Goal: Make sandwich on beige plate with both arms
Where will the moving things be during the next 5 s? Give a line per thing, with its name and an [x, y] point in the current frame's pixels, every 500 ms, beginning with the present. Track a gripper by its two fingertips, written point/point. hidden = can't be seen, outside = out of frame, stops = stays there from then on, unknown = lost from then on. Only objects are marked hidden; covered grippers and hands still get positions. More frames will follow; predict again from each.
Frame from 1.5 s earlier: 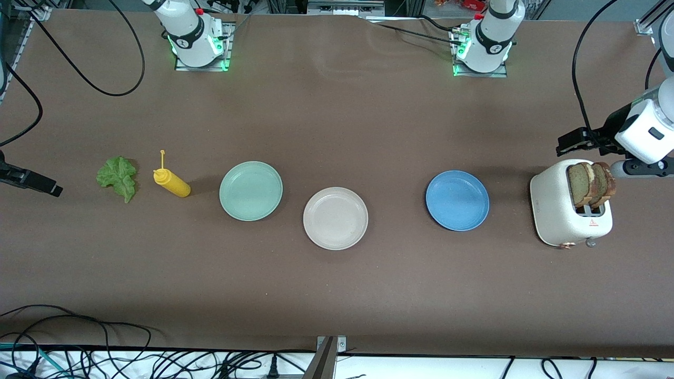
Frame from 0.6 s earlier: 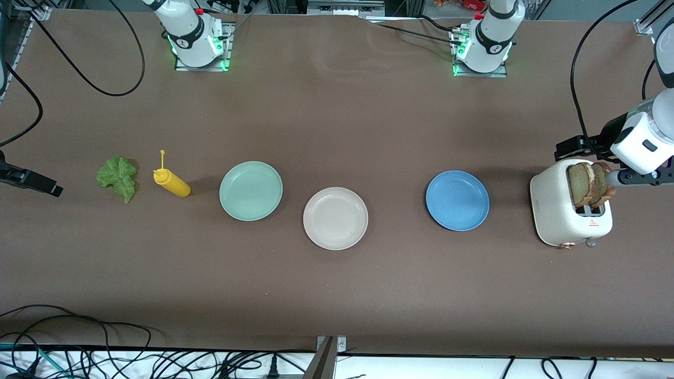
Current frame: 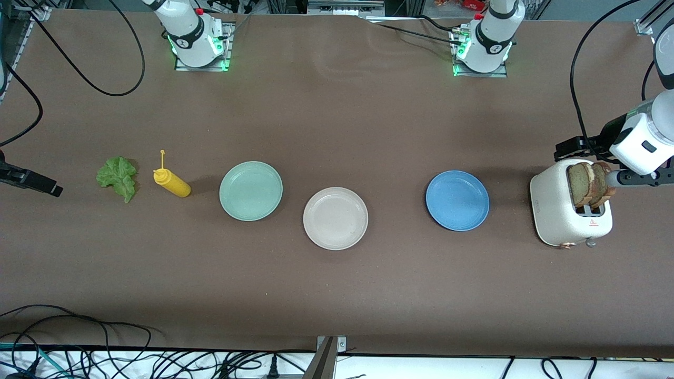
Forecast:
robot's left gripper: [556, 157]/[595, 155] [556, 157]/[595, 155] [557, 157]/[595, 155] [557, 157]/[595, 155] [557, 157]/[595, 155] [557, 157]/[595, 156] [556, 157]/[595, 156] [556, 157]/[595, 156] [556, 158]/[594, 156] [569, 161]/[608, 159] [578, 181]/[614, 180]

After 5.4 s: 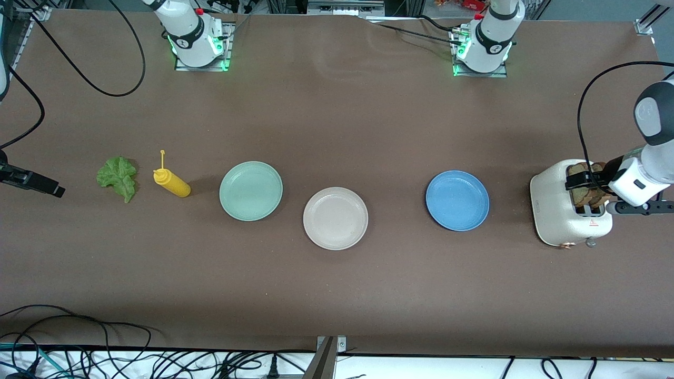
light bread slice: [578, 186] [578, 186] [578, 186] [591, 185] [523, 181] [433, 183] [364, 196] [333, 203] [326, 207] [325, 209] [334, 213]
robot's left gripper: [567, 186]/[601, 186] [562, 182]/[590, 182] [576, 181]/[581, 181] [597, 178]/[601, 178] [559, 169]/[561, 170] [434, 176]/[436, 177] [358, 189]/[360, 190] [336, 197]/[338, 198] [330, 201]/[332, 201] [328, 203]/[337, 205] [335, 208]/[357, 216]
robot's right gripper: [24, 184]/[60, 193] [24, 184]/[60, 193] [24, 184]/[59, 193] [23, 184]/[59, 193] [32, 186]/[67, 193] [29, 167]/[65, 175] [27, 171]/[63, 178] [37, 178]/[71, 185] [55, 186]/[87, 193] stops

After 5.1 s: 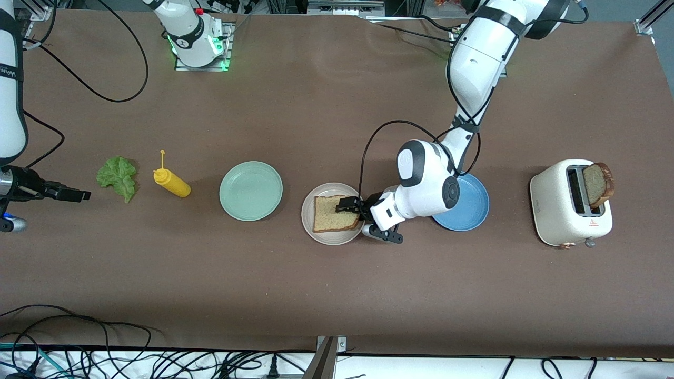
green lettuce leaf: [118, 178] [118, 178] [118, 178] [119, 177] [112, 180] [93, 187] [91, 191] [165, 206] [256, 226] [313, 217] [330, 212]
robot's left gripper: [336, 209]/[358, 217] [354, 209]/[376, 218] [396, 210]/[422, 218] [457, 210]/[486, 216] [513, 199]/[547, 202] [536, 192]/[571, 194] [565, 183]/[602, 185] [583, 176]/[624, 177] [606, 167]/[647, 166] [591, 173]/[628, 172] [585, 170]/[621, 171]
robot's right gripper: [59, 187]/[88, 195] [77, 189]/[104, 194] [95, 183]/[120, 179] [101, 183]/[123, 176] [110, 182]/[116, 180] [81, 189]/[83, 189] [93, 192]/[94, 192] [168, 209]/[170, 210] [261, 229]/[262, 230] [322, 220]/[323, 222] [336, 210]/[337, 212]

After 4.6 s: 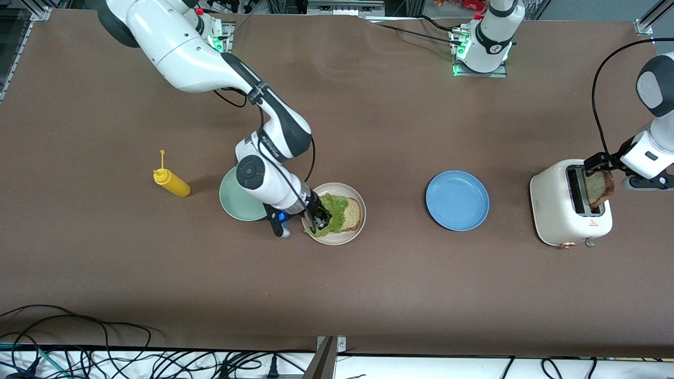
dark-crusted bread slice: [597, 185] [597, 185] [597, 185] [597, 185] [597, 185] [597, 185] [599, 186] [606, 189] [608, 189] [610, 191] [615, 195]
robot's left gripper: [588, 173]/[625, 173] [587, 170]/[622, 171] [583, 171]/[617, 172] [582, 171]/[616, 173] [581, 171]/[615, 173] [588, 173]/[601, 174] [597, 174]/[603, 175] [608, 173]/[612, 173] [613, 173]/[617, 174] [612, 174]/[616, 174] [619, 175]/[623, 176]
robot's right gripper: [328, 216]/[329, 217] [336, 211]/[337, 212] [325, 208]/[333, 222] [297, 204]/[309, 229] [251, 203]/[267, 229] [161, 188]/[187, 206] [95, 184]/[121, 183] [95, 199]/[107, 178] [128, 204]/[135, 176] [147, 204]/[154, 177] [166, 213]/[173, 187]

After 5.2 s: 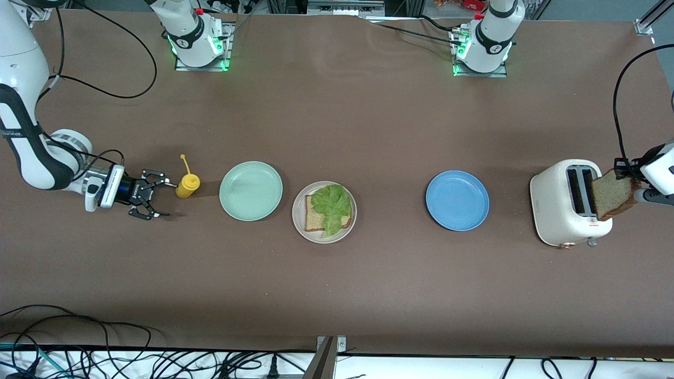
dark-crusted bread slice: [615, 196] [583, 195] [550, 194] [545, 193] [540, 192] [534, 192] [528, 193] stops
yellow mustard bottle: [187, 185] [184, 185] [180, 184] [178, 183] [175, 183] [174, 182] [174, 184] [184, 191] [212, 203] [240, 216] [259, 219]
robot's left gripper: [618, 175]/[622, 176] [588, 176]/[592, 177] [554, 178]/[557, 179] [544, 182]/[547, 183] [536, 179]/[539, 180] [537, 174]/[541, 175] [533, 177]/[537, 178] stops
robot's right gripper: [170, 213]/[178, 187] [171, 213]/[179, 187] [166, 212]/[174, 186] [165, 207]/[174, 182] [159, 198]/[168, 173] [168, 192]/[176, 167] [181, 199]/[188, 176] [195, 204]/[198, 195] [206, 228]/[207, 226] [241, 236]/[242, 235] [253, 232]/[254, 231]

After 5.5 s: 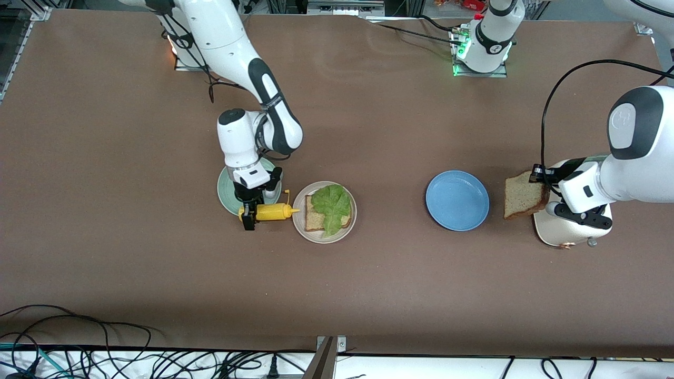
dark-crusted bread slice: [527, 194] [527, 194] [527, 194] [527, 194] [509, 192] [477, 189] [446, 186] [403, 185] [353, 187] [328, 199] [322, 205]
yellow mustard bottle: [269, 213] [270, 211] [258, 216] [216, 215] [182, 202] [167, 186] [151, 169] [147, 162] stops
robot's left gripper: [531, 178]/[534, 179] [531, 178]/[534, 179] [531, 178]/[534, 179] [531, 178]/[534, 179] [531, 178]/[534, 179] [528, 178]/[531, 179] [480, 175]/[483, 176] [405, 170]/[407, 171] [359, 171]/[361, 173] [327, 184]/[329, 185] [325, 192]/[327, 193]
robot's right gripper: [257, 228]/[258, 227] [259, 226]/[259, 226] [252, 230]/[252, 229] [212, 231]/[213, 230] [170, 204]/[171, 202] [165, 181]/[166, 180] [164, 171]/[164, 170] [175, 172]/[176, 170] [175, 175]/[177, 168] [163, 183]/[170, 159] [133, 179]/[138, 152]

